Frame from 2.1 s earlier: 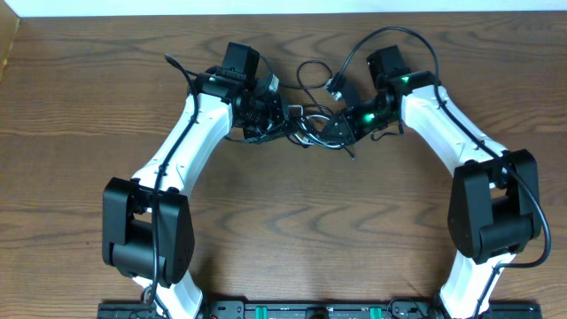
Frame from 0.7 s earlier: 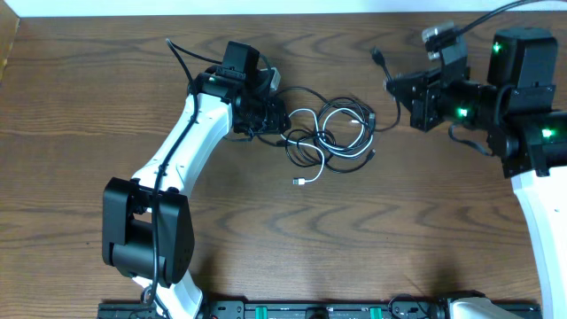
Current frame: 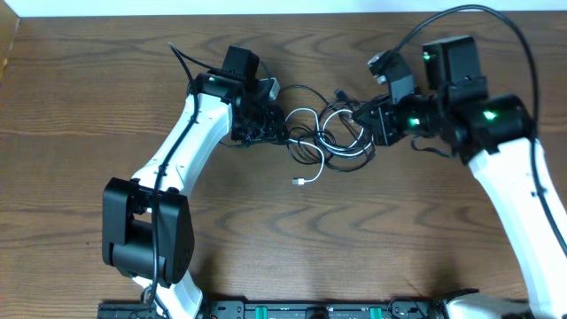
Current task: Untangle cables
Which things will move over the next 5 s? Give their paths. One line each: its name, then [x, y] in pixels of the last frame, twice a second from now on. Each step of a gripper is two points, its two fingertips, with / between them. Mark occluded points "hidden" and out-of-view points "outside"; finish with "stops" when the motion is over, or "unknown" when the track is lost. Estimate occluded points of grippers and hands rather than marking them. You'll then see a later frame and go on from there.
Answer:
black cable: [332, 132] [380, 184] [435, 217] [418, 159] [398, 137] [397, 133] stops
white cable: [326, 140] [353, 198] [397, 241] [405, 167] [391, 134] stops
robot's left gripper: [272, 137]/[289, 136] [277, 139]/[295, 139] [277, 136]/[298, 136] [277, 133]/[299, 133] [277, 132]/[299, 133] [278, 131]/[301, 131] [339, 117]/[361, 122] [355, 127]/[381, 130] [358, 122]/[384, 126] [375, 126]/[400, 131] [372, 128]/[397, 135]
robot's right gripper: [354, 115]/[354, 115] [462, 63]/[462, 63] outside outside outside [365, 7]/[412, 9] [417, 27]/[465, 36] [425, 37]/[473, 46] [416, 57]/[461, 65] [410, 61]/[454, 68] [409, 62]/[453, 68]

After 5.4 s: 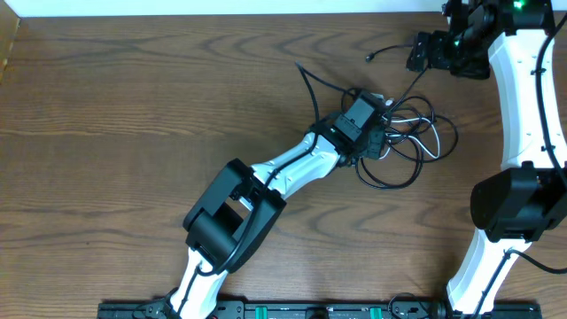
black cable: [400, 131] [353, 131] [327, 135] [320, 139] [319, 138] [319, 136] [317, 136] [315, 136] [315, 136] [322, 134] [324, 134]
white cable: [392, 129] [351, 129] [332, 131] [327, 132] [322, 129] [307, 120] [275, 110] [250, 109] [277, 115] [291, 111] [293, 110]
robot's left gripper: [373, 137]/[374, 138] [320, 92]/[321, 92] [312, 91]/[313, 91] [300, 87]/[302, 87] [294, 85]/[295, 85] [262, 63]/[264, 63] [150, 52]/[152, 51] [109, 72]/[111, 71] [162, 98]/[193, 90] [230, 110]/[259, 110] [292, 133]/[315, 138]
robot's right gripper: [409, 65]/[453, 71] [399, 91]/[425, 96] [373, 95]/[373, 95] [333, 123]/[333, 123] [333, 135]/[333, 135] [336, 139]/[336, 139] [335, 139]/[335, 139] [335, 139]/[335, 139] [335, 138]/[335, 138] [349, 115]/[357, 117] [368, 101]/[382, 106]

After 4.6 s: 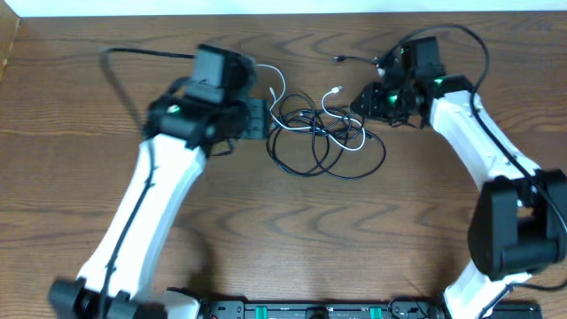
black cable: [323, 134] [324, 134] [325, 134] [325, 134] [325, 134] [325, 134] [325, 134] [324, 135] [336, 124] [330, 138] [315, 148]
white cable: [293, 110] [293, 110] [293, 110] [293, 110] [293, 110] [294, 110] [294, 110] [293, 113] [312, 117] [314, 126] [302, 136]
robot's left gripper: [245, 116]/[272, 118] [301, 135]/[324, 139] [323, 141]/[342, 138] [330, 138]/[346, 135] [333, 134]/[345, 132] [331, 139]/[342, 137] [331, 143]/[339, 142] [331, 146]/[332, 146] [335, 116]/[336, 116] [333, 116]/[334, 116] [329, 111]/[330, 111]
robot's right gripper: [352, 106]/[362, 109] [375, 102]/[390, 107] [377, 105]/[394, 110] [378, 107]/[396, 112] [377, 109]/[397, 114] [378, 109]/[398, 115] [378, 109]/[398, 115] [378, 109]/[399, 115] [364, 109]/[386, 113] [352, 109]/[372, 110] [341, 119]/[348, 118]

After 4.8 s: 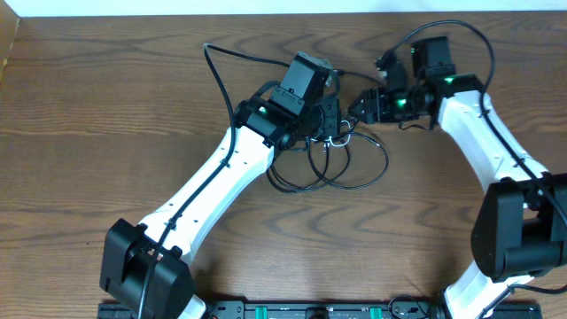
black cable: [324, 149] [310, 148] [307, 149] [305, 150] [303, 150] [302, 150] [302, 150] [302, 150] [302, 150] [292, 134] [291, 140]
white cable: [312, 131] [296, 139] [295, 144] [292, 144] [287, 144] [285, 144] [285, 144] [285, 144] [284, 142] [273, 115] [266, 108]
robot's left gripper: [333, 115]/[335, 115] [327, 107]/[329, 107] [325, 104]/[327, 104] [283, 49]/[285, 49] [258, 57]/[263, 57] [261, 115]/[293, 112] [280, 121]/[309, 120] [294, 121]/[304, 120] [292, 92]/[293, 92] [276, 44]/[278, 44] [264, 23]/[266, 23]
robot's right gripper: [348, 111]/[365, 111] [340, 124]/[345, 124] [336, 136]/[342, 136] [335, 141]/[341, 141] [334, 141]/[341, 141] [329, 140]/[342, 140] stops

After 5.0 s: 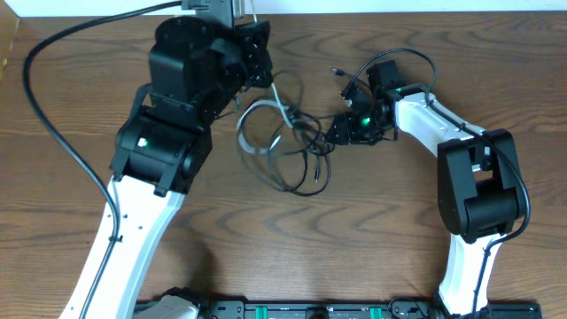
black cable: [291, 140] [283, 149] [280, 149] [277, 148] [277, 159] [277, 170] stops
white cable: [266, 108] [272, 90] [258, 107] [254, 104] [251, 118] [245, 146] [241, 163] stops
robot's left gripper: [264, 21]/[266, 21] [262, 5]/[264, 5] outside outside outside [269, 48]/[272, 48] [226, 71]/[236, 69] [223, 116]/[234, 114] [230, 132]/[252, 130] [233, 145]/[257, 147] [227, 136]/[253, 140]
robot's right gripper: [328, 139]/[342, 139] [328, 139]/[343, 139] [327, 139]/[343, 139] [327, 138]/[343, 138] [327, 138]/[343, 138] [329, 140]/[344, 140] [323, 123]/[344, 119] [310, 124]/[331, 119] stops

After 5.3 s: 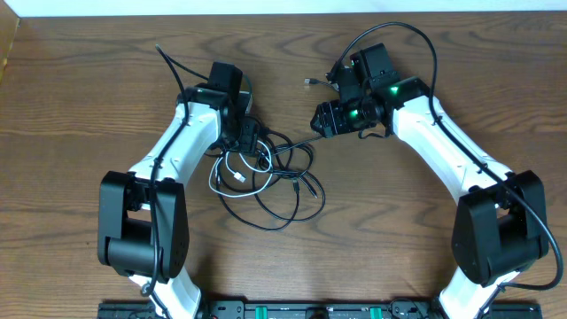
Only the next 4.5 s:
white cable: [240, 166] [240, 166] [242, 163] [239, 154] [227, 137] [213, 160] [216, 172] [223, 174] stops
robot's left gripper: [226, 142]/[253, 147] [229, 139]/[254, 143] [240, 147]/[242, 147] [231, 109]/[232, 109] [176, 86]/[177, 85] [113, 153]/[114, 152] [130, 179]/[161, 154] [185, 151]/[218, 145] [248, 172]/[274, 183] [263, 184]/[279, 192]
robot's right gripper: [312, 124]/[336, 120] [312, 124]/[336, 120] [313, 124]/[337, 119] [305, 125]/[329, 119] [280, 144]/[302, 136] [271, 160]/[285, 156] [274, 158]/[284, 156] [274, 157]/[286, 155] [275, 156]/[288, 154] [279, 153]/[293, 151]

